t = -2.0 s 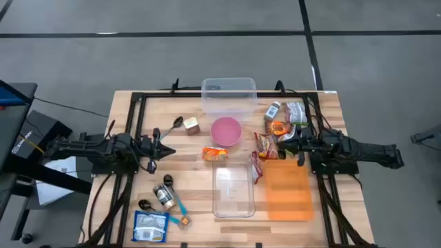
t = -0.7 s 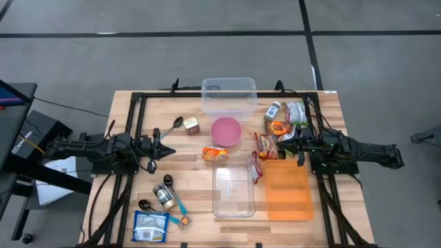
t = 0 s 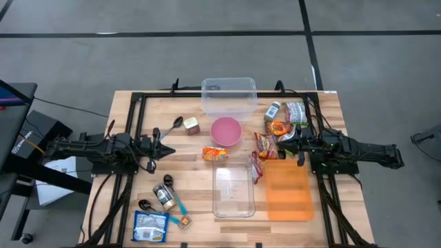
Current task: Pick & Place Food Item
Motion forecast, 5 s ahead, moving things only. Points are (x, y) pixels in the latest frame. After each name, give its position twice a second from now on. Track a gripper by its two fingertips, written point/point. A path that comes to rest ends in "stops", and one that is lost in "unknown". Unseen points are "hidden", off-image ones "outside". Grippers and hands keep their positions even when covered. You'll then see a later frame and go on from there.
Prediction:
robot's left gripper: (176, 151)/(176, 151) (171, 144)/(171, 144) (165, 135)/(165, 136) (157, 118)/(155, 121) (152, 104)/(152, 114) (146, 85)/(152, 98) (170, 71)/(183, 87) (183, 59)/(200, 79) (188, 88)/(196, 106) (189, 116)/(193, 132) (188, 115)/(193, 130)
robot's right gripper: (278, 144)/(278, 144) (278, 144)/(278, 144) (278, 144)/(278, 144) (300, 120)/(300, 120) (314, 104)/(314, 103) (340, 95)/(333, 89) (334, 88)/(331, 79) stops

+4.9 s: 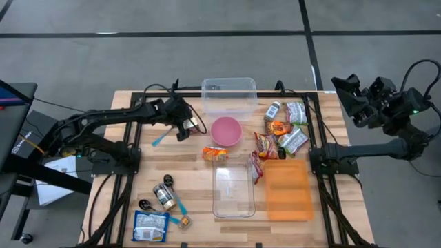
small container with red lid: (192, 125) (192, 125) (192, 125) (189, 125) (185, 118) (197, 105) (213, 103) (217, 104) (216, 109) stops
robot's left gripper: (188, 115)/(192, 130) (189, 117)/(195, 132) (189, 120)/(193, 129) (188, 123)/(192, 130) (178, 114)/(183, 119) (192, 100)/(192, 100) (214, 106)/(212, 102) (214, 106)/(212, 100) (215, 112)/(212, 105) (214, 113)/(211, 106) (215, 116)/(211, 109)
robot's right gripper: (335, 91)/(330, 80) (335, 91)/(330, 80) (335, 91)/(330, 80) (334, 91)/(330, 80) (335, 91)/(330, 80) (297, 95)/(301, 80) (258, 106)/(263, 89) (239, 119)/(236, 107) (226, 115)/(224, 106) (230, 123)/(227, 114) (228, 119)/(225, 110)

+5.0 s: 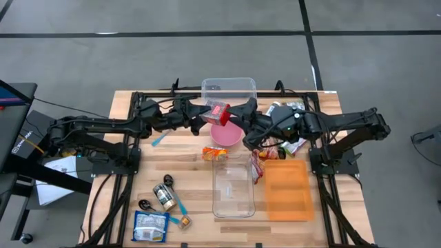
robot's right gripper: (228, 119)/(225, 110) (228, 121)/(227, 111) (235, 109)/(239, 97) (235, 108)/(241, 96) (240, 99)/(249, 84) (246, 91)/(257, 76) (247, 86)/(259, 71) (243, 88)/(254, 73) (246, 83)/(260, 71) (245, 81)/(260, 71) (267, 69)/(288, 65)

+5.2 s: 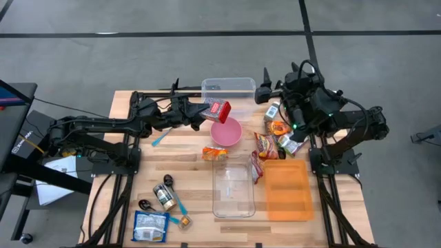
small container with red lid: (216, 110) (216, 110) (216, 111) (216, 112) (216, 115) (217, 119) (217, 120) (216, 119) (218, 115) (231, 111) (252, 110)
robot's left gripper: (214, 111)/(210, 106) (214, 112)/(210, 107) (214, 113)/(210, 107) (214, 114)/(210, 107) (214, 115)/(211, 107) (215, 120)/(212, 113) (215, 122)/(212, 114) (215, 123)/(212, 115) (215, 116)/(211, 110) (212, 103)/(207, 103) (199, 87)/(193, 89)
robot's right gripper: (265, 69)/(291, 64) (254, 81)/(277, 70) (232, 127)/(241, 103) (225, 124)/(225, 107) (226, 125)/(225, 110) (226, 126)/(223, 110) (224, 130)/(220, 116) (224, 124)/(222, 116) (225, 121)/(223, 112) (236, 108)/(238, 98) (255, 117)/(260, 106)

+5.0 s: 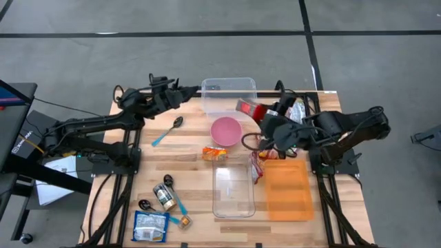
small container with red lid: (252, 110) (269, 145) (291, 173) (291, 175) (290, 175) (287, 169) (287, 169) (288, 168) (285, 169) (280, 170) (276, 169)
robot's right gripper: (255, 117)/(260, 106) (275, 152)/(279, 142) (295, 178)/(301, 170) (299, 184)/(308, 180) (294, 177)/(304, 175) (291, 172)/(301, 169) (292, 175)/(298, 168) (290, 173)/(291, 163) (286, 174)/(286, 165) (282, 174)/(282, 164) (278, 171)/(278, 162)

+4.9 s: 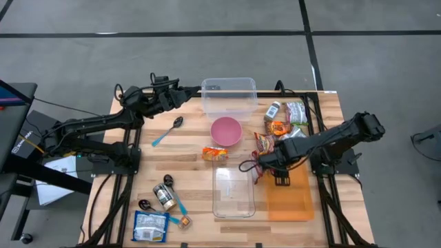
robot's left gripper: (200, 88)/(196, 90) (200, 88)/(196, 90) (200, 88)/(196, 90) (200, 88)/(196, 90) (200, 88)/(196, 90) (200, 87)/(197, 91) (201, 92)/(199, 100) (202, 94)/(199, 103) (204, 133)/(204, 142) (208, 145)/(208, 157) (207, 142)/(207, 153)
robot's right gripper: (278, 172)/(278, 162) (277, 172)/(277, 162) (277, 173)/(277, 162) (278, 174)/(277, 163) (277, 174)/(277, 163) (276, 166)/(278, 155) (275, 144)/(278, 136) (274, 134)/(278, 125) stops

